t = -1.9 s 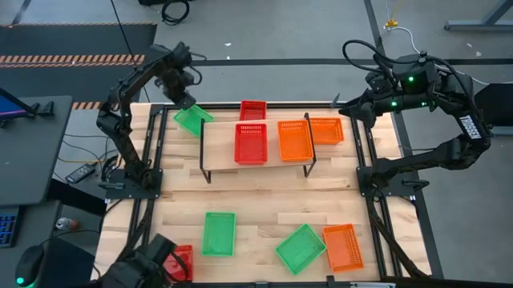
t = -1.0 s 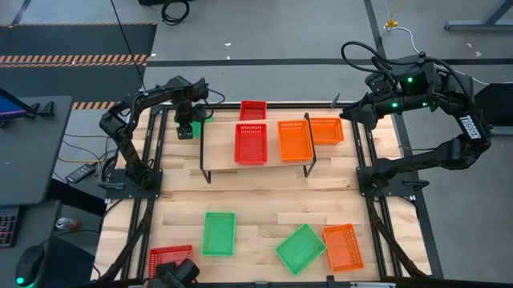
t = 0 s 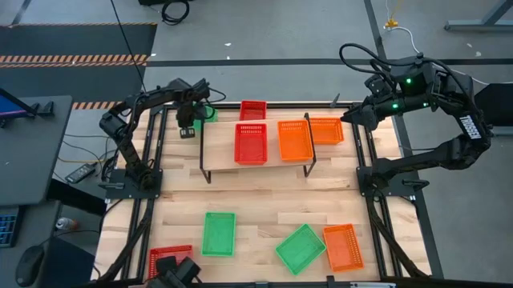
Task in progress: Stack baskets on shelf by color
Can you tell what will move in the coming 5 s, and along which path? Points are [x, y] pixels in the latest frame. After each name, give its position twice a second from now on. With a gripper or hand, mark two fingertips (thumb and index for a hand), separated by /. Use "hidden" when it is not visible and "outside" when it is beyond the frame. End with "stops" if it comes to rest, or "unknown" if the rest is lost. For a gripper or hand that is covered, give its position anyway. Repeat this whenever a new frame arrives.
green plastic basket: [198, 119] [198, 119] [198, 119] [198, 119] [194, 109] [184, 89] [187, 78] [209, 102] [223, 120] [223, 124] [215, 126]
human hand: outside [163, 273]/[138, 277] [150, 273]/[138, 270] [155, 273]/[142, 270] [154, 272]/[145, 271] outside outside outside outside outside outside
robot's left gripper: [185, 127]/[185, 127] [192, 125]/[192, 130] [195, 118]/[194, 128] [193, 128]/[193, 132] [195, 118]/[195, 119] [191, 92]/[191, 93] [199, 78]/[199, 79] [227, 105]/[228, 105] [234, 119]/[234, 119] [235, 123]/[236, 123] [225, 133]/[225, 134]
robot's right gripper: [340, 120]/[343, 116] [340, 120]/[343, 116] [341, 122]/[344, 118] [343, 125]/[346, 120] [343, 124]/[346, 120] [343, 124]/[346, 118] [342, 119]/[347, 114] [358, 116]/[362, 110] [384, 113]/[389, 105] [387, 114]/[391, 105] [388, 112]/[393, 103]

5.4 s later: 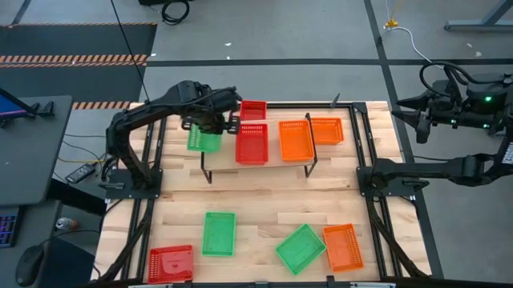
green plastic basket: [206, 130] [210, 137] [221, 141] stops
robot's left gripper: [218, 132]/[219, 132] [222, 138]/[224, 138] [223, 136]/[224, 136] [229, 137]/[230, 137] [229, 136]/[233, 136] [248, 130]/[252, 131] [248, 153]/[249, 158] [244, 151]/[244, 167] [254, 156]/[253, 170] [260, 156]/[258, 165] [266, 152]/[265, 160]
robot's right gripper: [388, 112]/[392, 103] [388, 112]/[392, 104] [387, 113]/[392, 104] [387, 113]/[392, 104] [387, 113]/[391, 105] [375, 126]/[377, 118] [359, 131]/[362, 125] [354, 133]/[358, 127] [349, 132]/[352, 125] [343, 126]/[347, 119] [343, 126]/[347, 119]

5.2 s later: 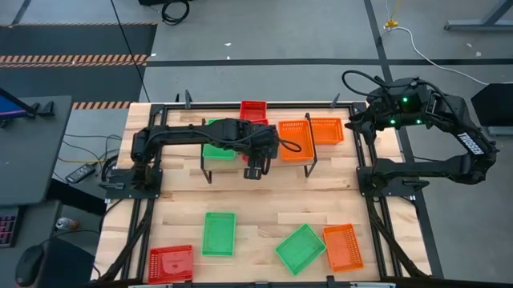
orange plastic basket: [342, 247] [342, 247] [342, 247] [342, 247] [342, 247] [342, 247] [342, 247] [342, 247] [342, 240] [342, 232] [330, 194]
robot's left gripper: [265, 152]/[264, 160] [269, 143]/[270, 152] [281, 145]/[285, 152] [260, 143]/[264, 150] [229, 152]/[231, 159] [231, 163]/[232, 170] [239, 175]/[241, 181] [255, 179]/[258, 185] [253, 187]/[257, 192] [250, 194]/[254, 200] [251, 193]/[254, 199]
robot's right gripper: [343, 126]/[347, 119] [343, 126]/[347, 120] [335, 154]/[333, 145] [319, 167]/[317, 158] [296, 200]/[298, 191] [314, 234]/[319, 226] [352, 259]/[352, 247] [353, 280]/[350, 267] [351, 285]/[348, 274] [351, 256]/[351, 256] [339, 212]/[339, 212]

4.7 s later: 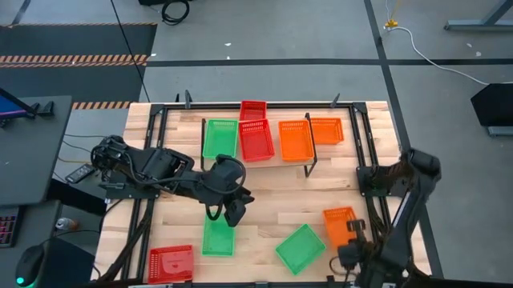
orange plastic basket: [342, 230] [324, 176] [307, 128] [299, 127] [294, 135] [296, 137] stops
robot's left gripper: [250, 194]/[254, 200] [252, 190]/[254, 197] [254, 176]/[257, 182] [263, 157]/[267, 162] [263, 165]/[267, 171] [262, 168]/[266, 174] [262, 168]/[266, 174] [249, 181]/[252, 188] [210, 199]/[214, 211] [195, 226]/[205, 231] [191, 257]/[201, 260]
robot's right gripper: [350, 249]/[350, 248] [332, 193]/[332, 193] [313, 146]/[313, 146] [302, 149]/[302, 148] [301, 150]/[300, 149] [301, 149]/[301, 148] [300, 152]/[300, 147] [302, 162]/[303, 152] [312, 177]/[314, 168] [308, 186]/[311, 178] [314, 195]/[315, 185]

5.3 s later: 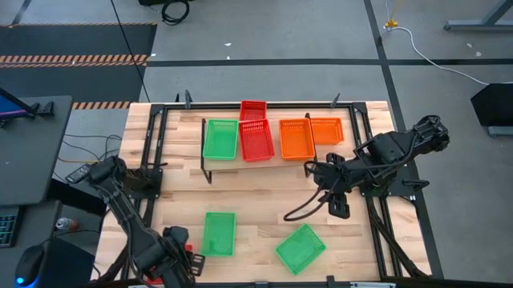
red plastic basket: [171, 264] [171, 264] [171, 264] [175, 256] [177, 243] [186, 221] [211, 182] [233, 142] [251, 122] [254, 128] [256, 134]
robot's left gripper: [176, 260]/[184, 262] [185, 269]/[195, 272] [188, 267]/[197, 270] [190, 270]/[192, 270] [184, 264]/[184, 264] [196, 248]/[196, 248] [218, 209]/[218, 209] [230, 170]/[230, 170] [245, 146]/[245, 146] [251, 152]/[251, 153] [252, 156]/[252, 157]
robot's right gripper: [319, 201]/[319, 191] [320, 202]/[320, 192] [323, 208]/[323, 197] [321, 208]/[322, 198] [320, 210]/[321, 200] [318, 205]/[318, 195] [316, 202]/[318, 192] [319, 201]/[323, 192] [321, 204]/[327, 197] stops

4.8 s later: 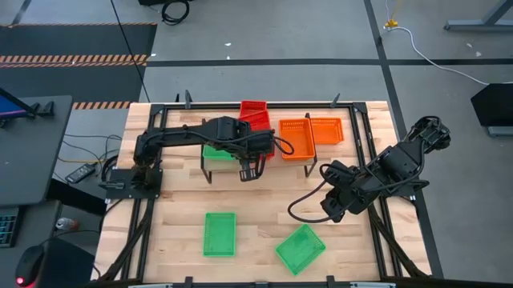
red plastic basket: [256, 132] [256, 136] [257, 141] stops
robot's left gripper: [252, 155]/[252, 156] [252, 156]/[252, 158] [251, 153]/[254, 162] [274, 148]/[278, 160] [286, 160]/[290, 173] [295, 196]/[298, 209] [286, 224]/[288, 237] [252, 251]/[254, 264] [224, 254]/[228, 266] [219, 254]/[221, 268] [223, 246]/[223, 261]
robot's right gripper: [322, 204]/[327, 197] [325, 208]/[330, 200] [327, 210]/[332, 202] [332, 219]/[337, 211] [335, 227]/[341, 219] [332, 259]/[337, 251] [326, 275]/[331, 267] [326, 274]/[331, 266] [306, 264]/[310, 255] [298, 264]/[301, 254] [302, 268]/[305, 259]

